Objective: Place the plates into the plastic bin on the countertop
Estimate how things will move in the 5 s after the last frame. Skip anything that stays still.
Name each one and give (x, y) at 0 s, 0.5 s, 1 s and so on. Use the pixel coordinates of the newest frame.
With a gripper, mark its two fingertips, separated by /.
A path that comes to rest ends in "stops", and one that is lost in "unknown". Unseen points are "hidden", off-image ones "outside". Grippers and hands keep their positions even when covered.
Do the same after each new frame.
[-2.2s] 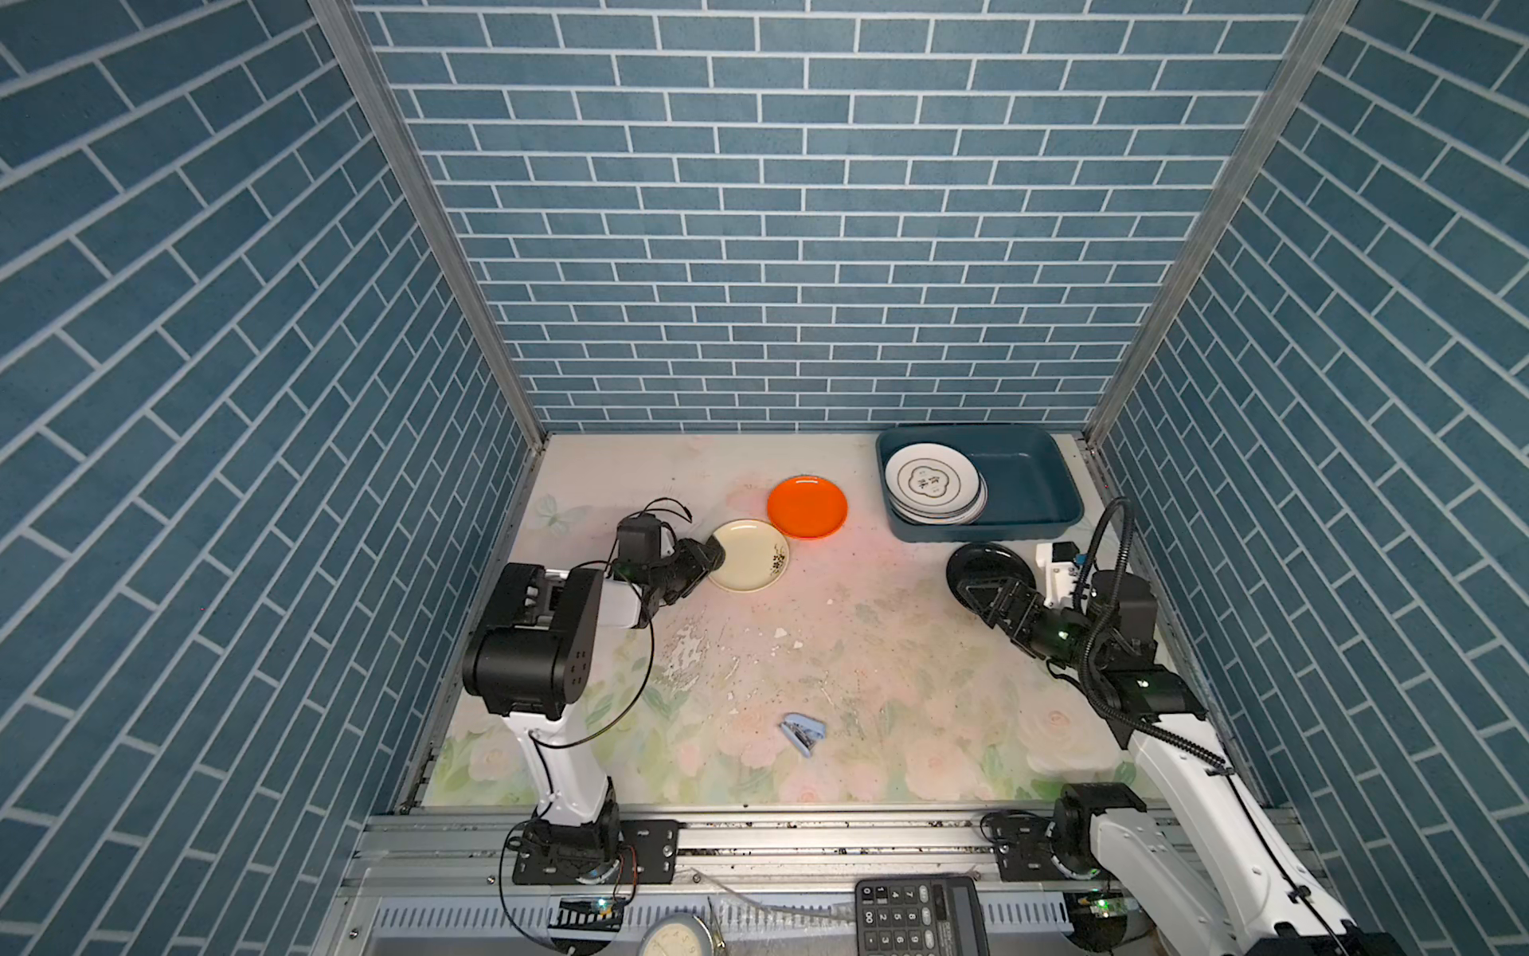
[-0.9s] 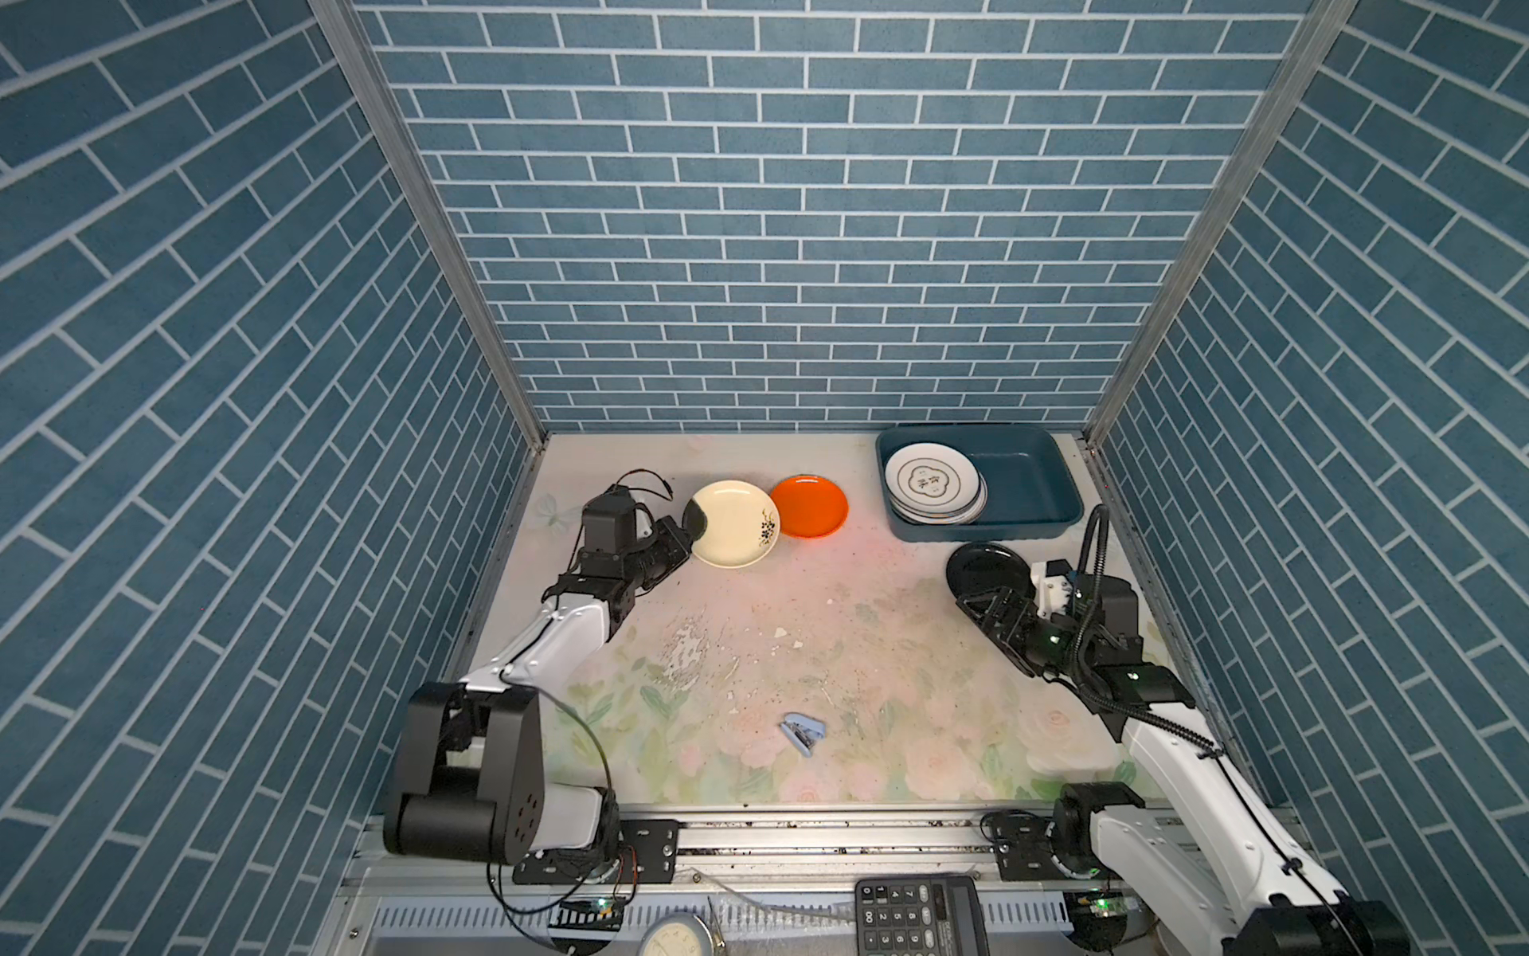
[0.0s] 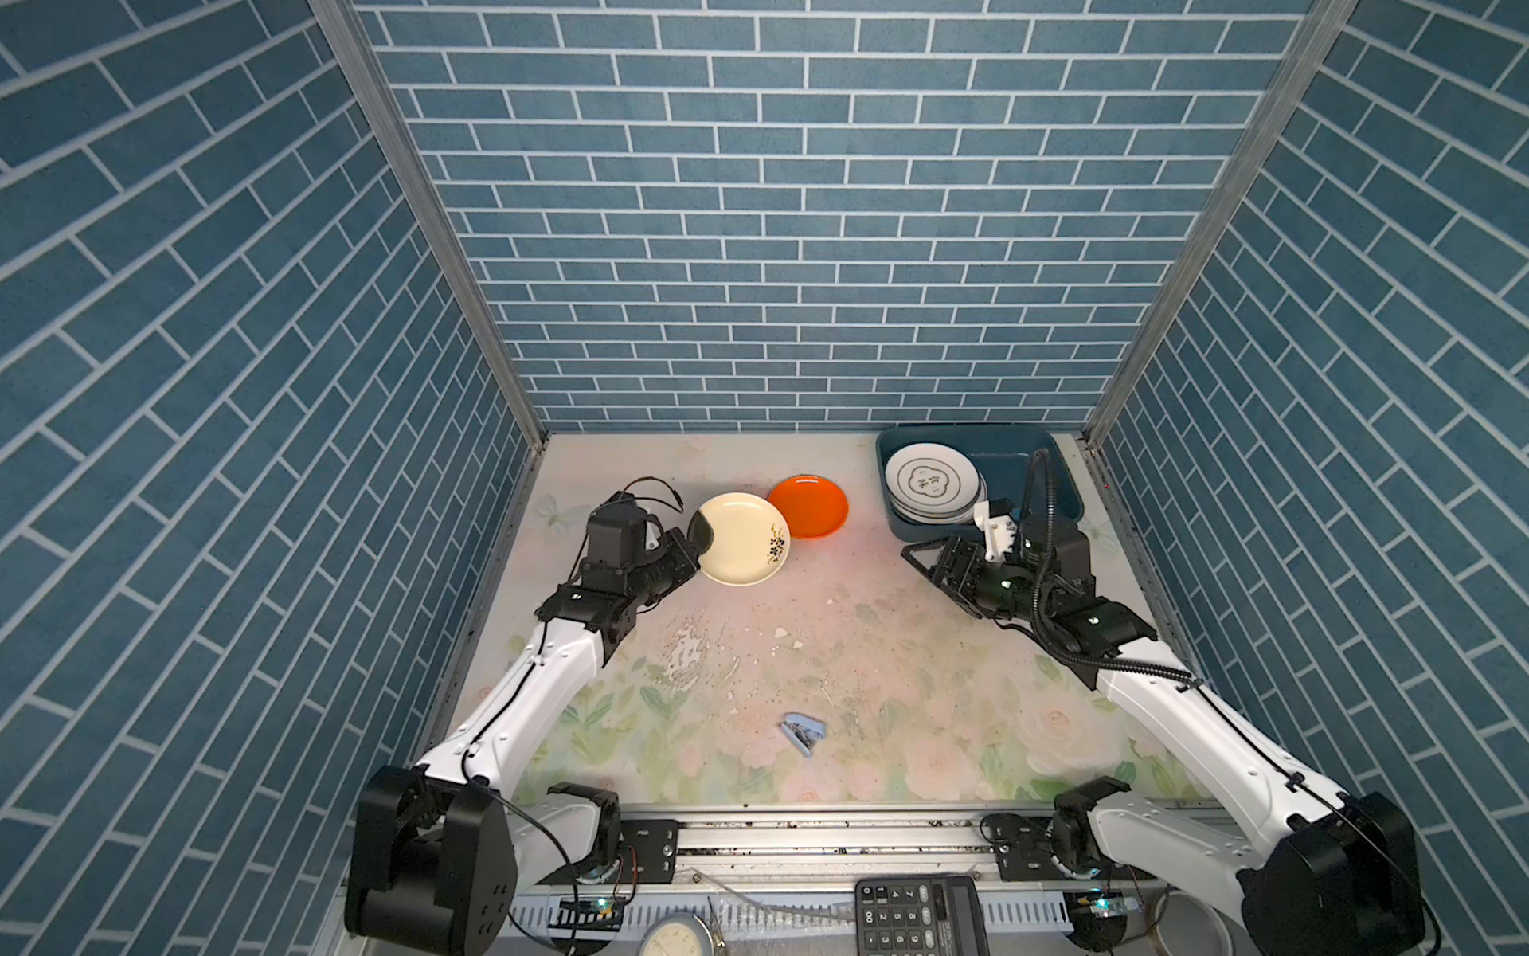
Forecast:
cream plate: (738, 538) (775, 545) (809, 550) (834, 550) (836, 556) (870, 548) (926, 535) (967, 516) (968, 489) (946, 473) (929, 478)
robot's left gripper: (696, 549)/(699, 547) (727, 557)/(729, 555) (764, 552)/(766, 550) (789, 551)/(792, 550) (772, 559)/(812, 537) (760, 553)/(804, 530) (738, 551)/(782, 527) (714, 550)/(756, 523) (698, 552)/(740, 524) (686, 559)/(729, 529) (673, 561)/(716, 530)
robot's right gripper: (904, 551)/(930, 574) (877, 548)/(906, 569) (859, 552)/(886, 570) (859, 550)/(873, 559) (871, 556)/(873, 557) (908, 549)/(911, 550) (982, 556)/(984, 558) (1010, 521)/(1012, 523) (998, 504)/(1000, 505) (979, 481)/(981, 483) (956, 469)/(993, 501)

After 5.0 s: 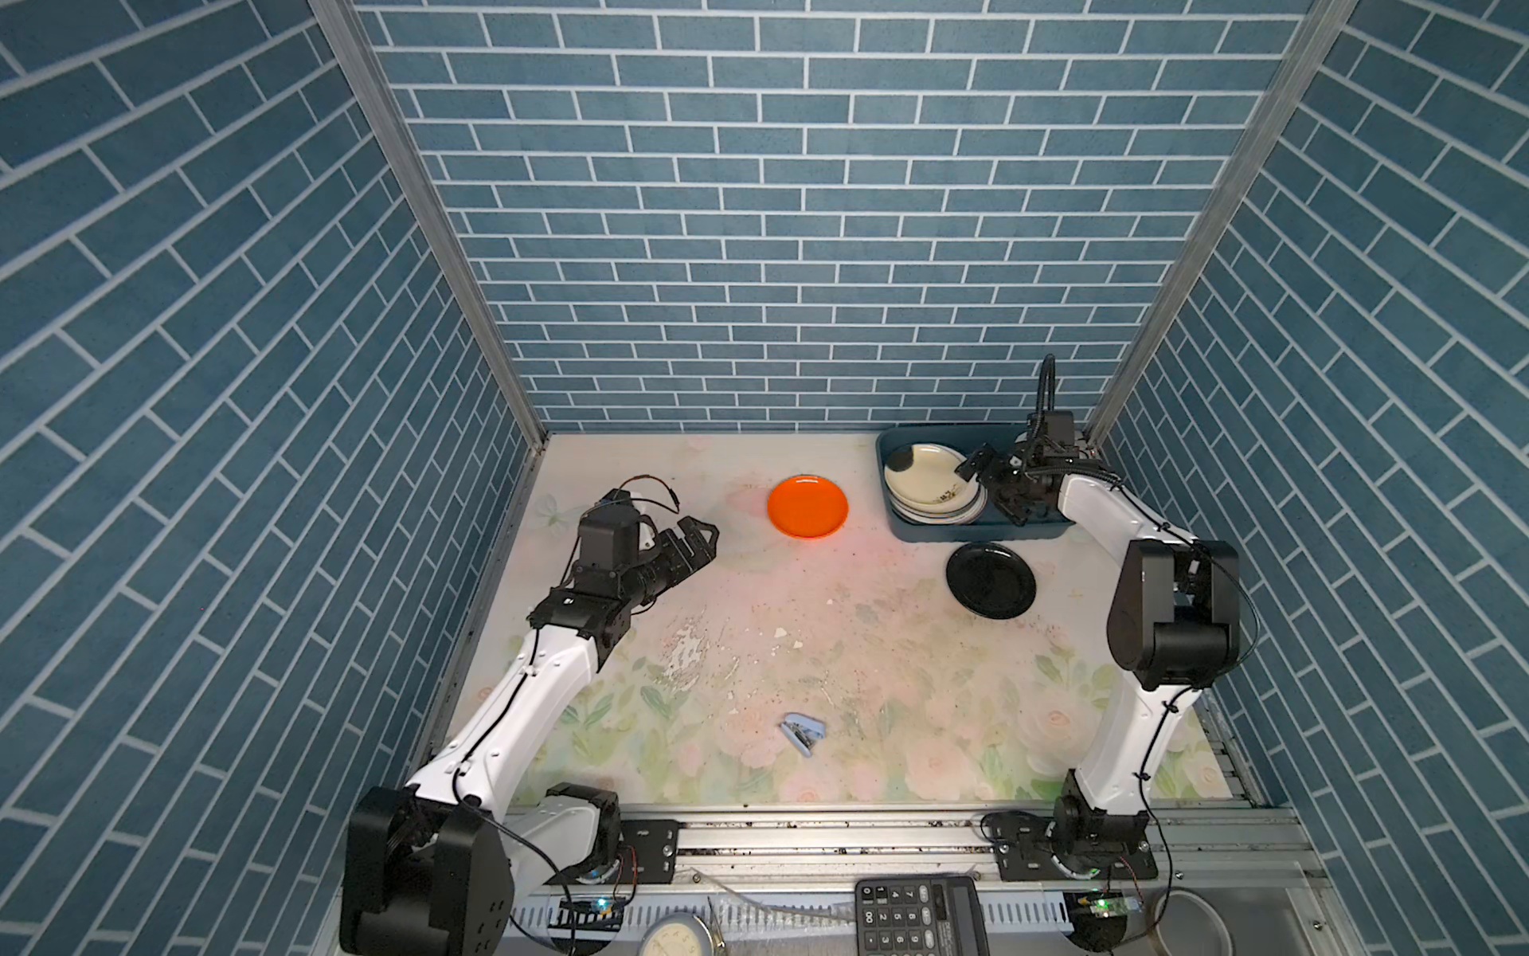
robot's left gripper: (673, 561)/(716, 530) (688, 566)/(728, 535) (706, 554)/(743, 523) (721, 534)/(754, 503) (738, 527)/(760, 501) (762, 514)/(782, 492) (774, 513)/(790, 497) (779, 511)/(784, 506) (779, 513)/(781, 511) (770, 484)/(772, 482) (749, 511)/(751, 509)
robot's right gripper: (956, 469)/(993, 501) (972, 461)/(1011, 495) (978, 508)/(1010, 539) (984, 549)/(1011, 576) (980, 569)/(1008, 595) (980, 571)/(1008, 597) (980, 574)/(1009, 601) stops

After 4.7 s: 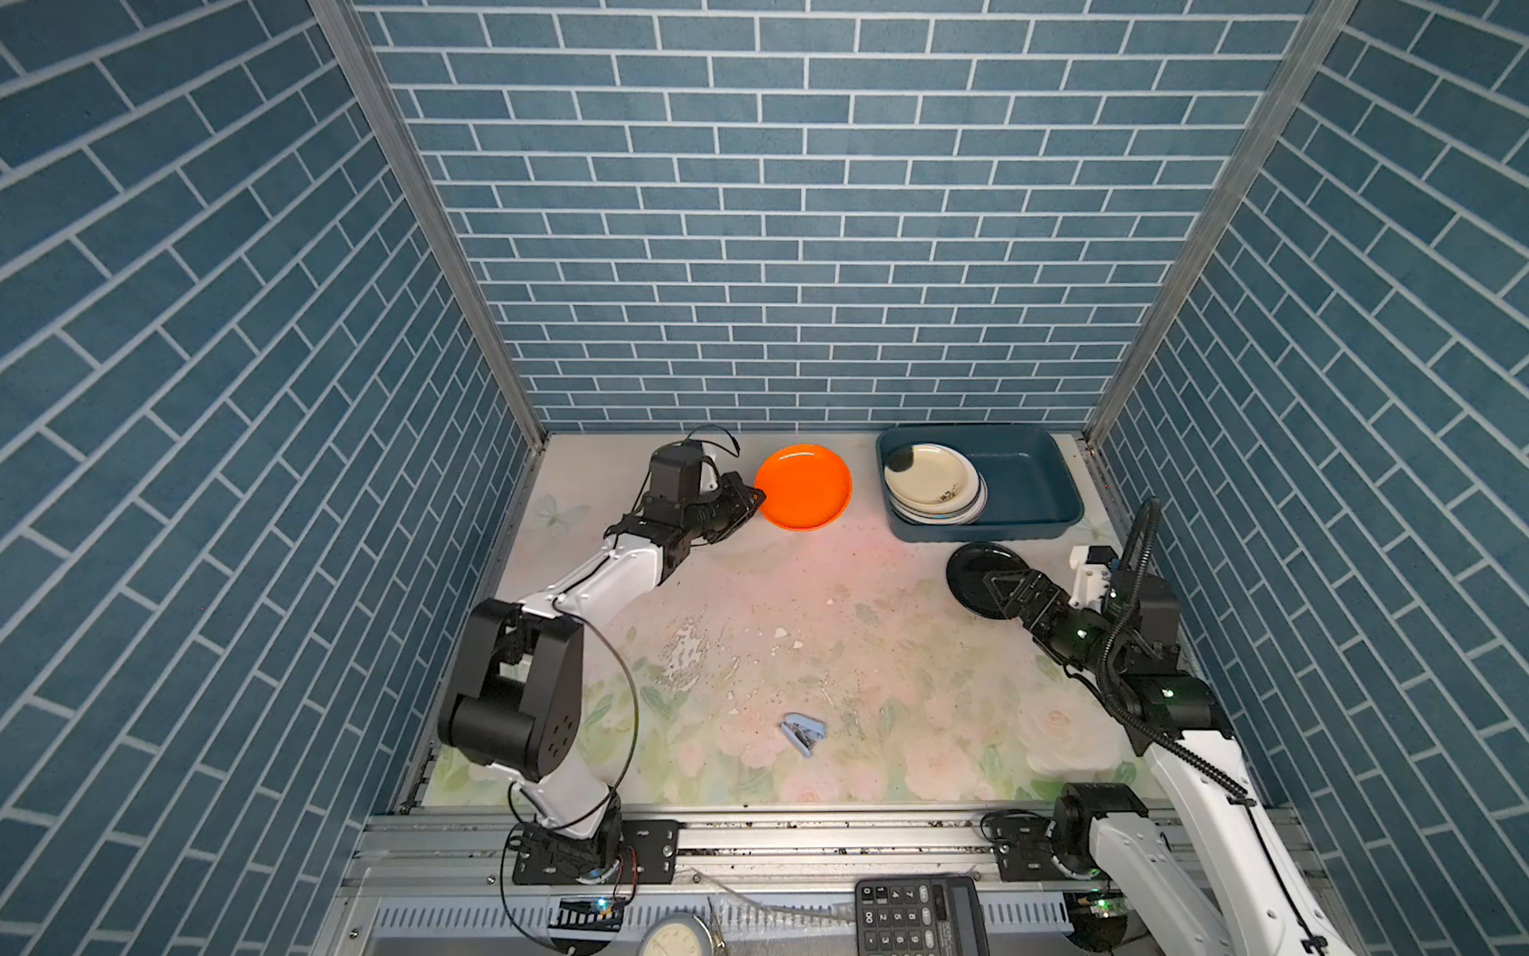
orange plate: (800, 485) (783, 513) (784, 519) (789, 522) (793, 525) (804, 526) (817, 529) (848, 503) (920, 452) (927, 446) (927, 461)
robot's left gripper: (761, 496)/(763, 494) (738, 526)/(740, 524) (736, 536)/(739, 534) (745, 532)/(747, 530) (747, 531)/(750, 529) (758, 530)/(760, 528) (753, 543)/(791, 522) (739, 541)/(781, 522) (730, 551)/(773, 532) (729, 561)/(773, 542) (733, 568)/(778, 550)
robot's right gripper: (988, 576)/(1020, 609) (969, 563)/(996, 598) (900, 526)/(927, 548) (851, 510)/(876, 525) (834, 520)/(855, 531) (838, 513)/(845, 517) (856, 528)/(857, 530) (889, 510)/(891, 511) (956, 459)/(958, 461) (960, 453)/(962, 455) (952, 451)/(968, 466)

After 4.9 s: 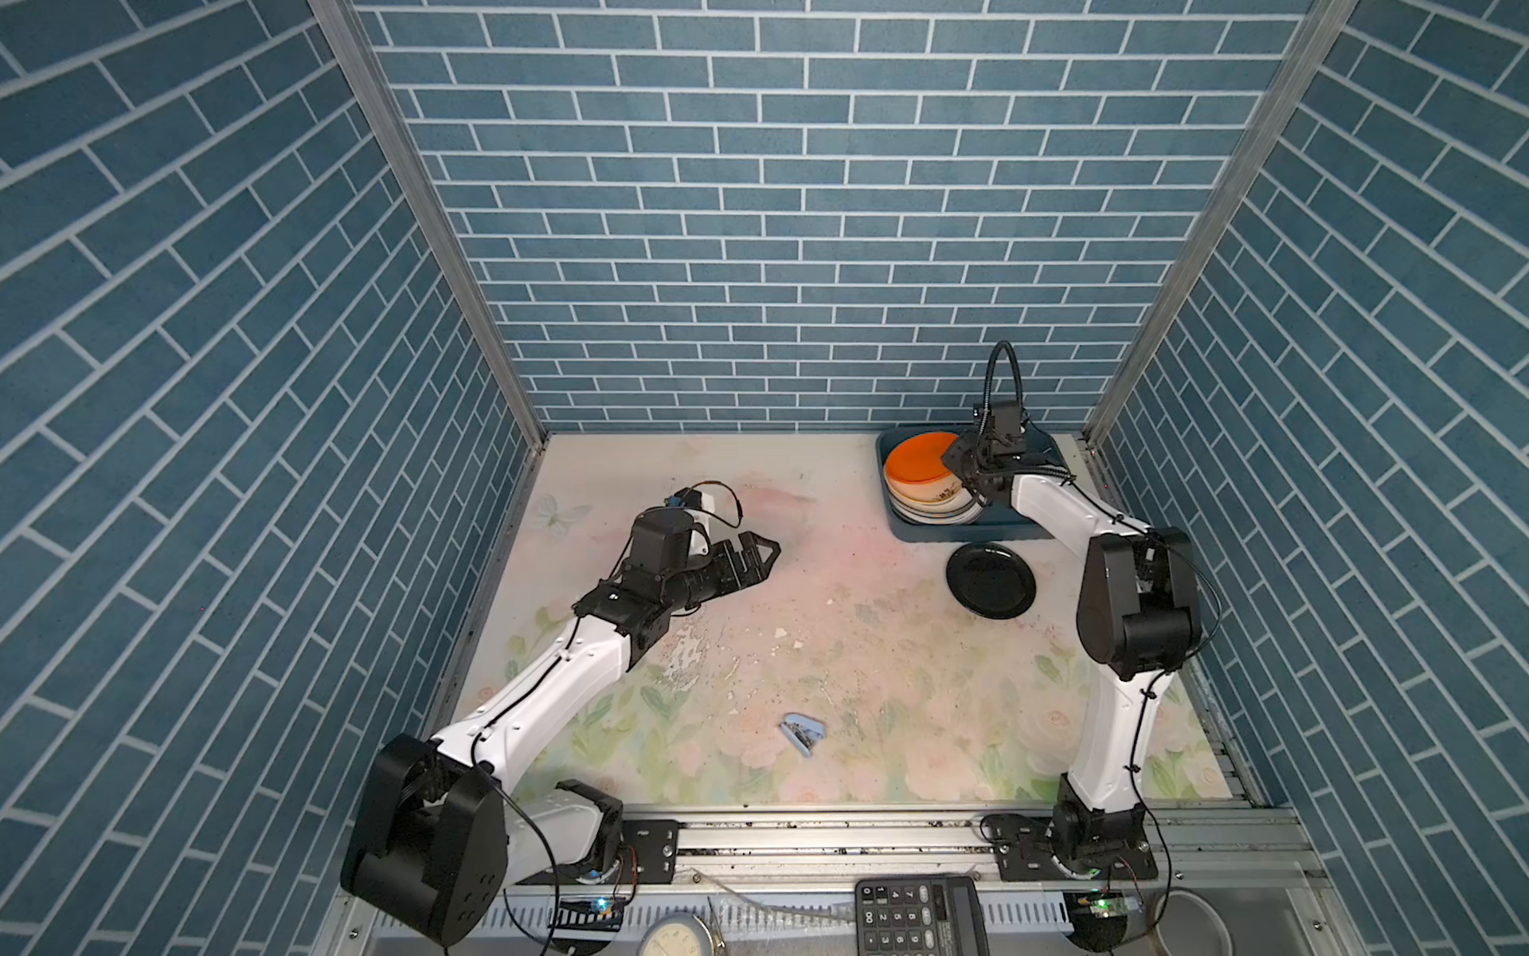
robot's left gripper: (734, 565)/(778, 548) (731, 578)/(777, 559) (719, 578)/(768, 561) (701, 599)/(746, 576) stops
robot's right gripper: (955, 453)/(963, 460) (951, 444)/(983, 469) (996, 517)/(1031, 544) (992, 597)/(1021, 628) (977, 586)/(998, 617) (980, 584)/(1000, 616) (1006, 593)/(1028, 628) (1008, 593)/(1018, 612) (1013, 601)/(1016, 606) (1018, 606)/(1019, 608) (1033, 603)/(1034, 605)

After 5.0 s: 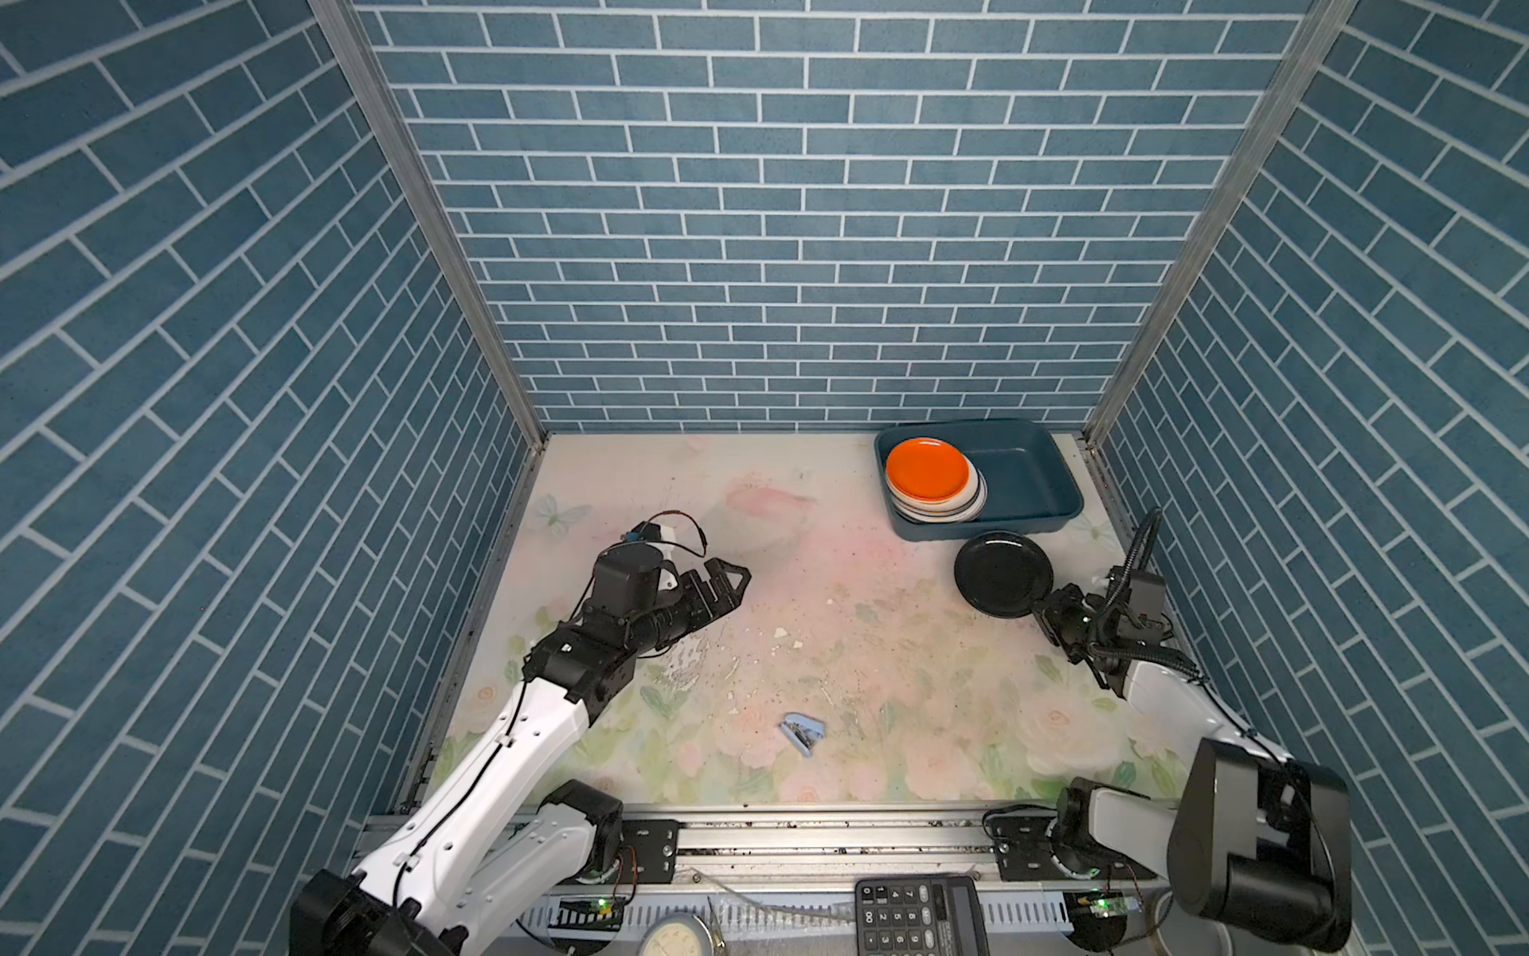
black plate: (1003, 574) (1003, 562) (1006, 537) (1013, 488) (1001, 454) (963, 447) (936, 452) (926, 462) stops
robot's left gripper: (704, 601)/(749, 574) (711, 600)/(752, 573) (737, 581)/(775, 560) (752, 573)/(789, 556) (749, 568)/(787, 551) (741, 575)/(783, 559) (742, 563)/(786, 549) (719, 559)/(764, 542) (691, 554)/(737, 535) (607, 576)/(669, 564) (585, 567)/(649, 558)
robot's right gripper: (1032, 603)/(1033, 605) (1043, 594)/(1045, 596) (1041, 570)/(1042, 572) (1048, 515)/(1049, 517) (1029, 481)/(1030, 483) (992, 466)/(993, 468) (961, 462)/(962, 464) (950, 470)/(967, 483) (977, 465)/(1012, 486) (1028, 526)/(1080, 546) (1067, 547)/(1125, 568)

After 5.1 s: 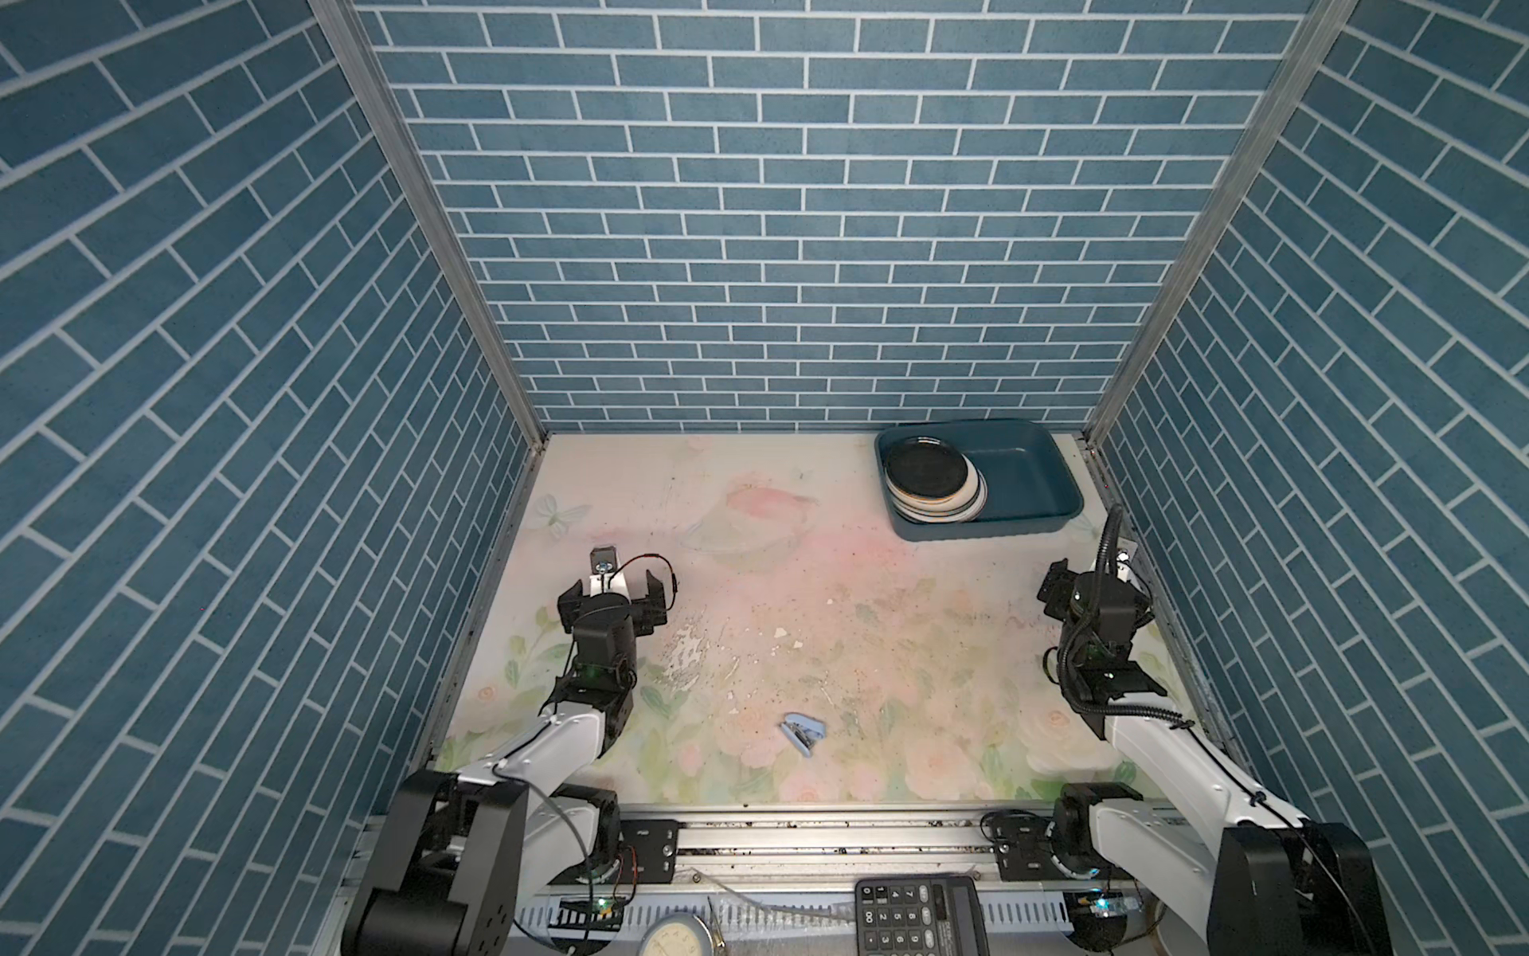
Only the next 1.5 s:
robot's right gripper: (1066, 562)/(1124, 584) (1067, 579)/(1122, 603) (1049, 558)/(1102, 575) (1021, 560)/(1079, 570)

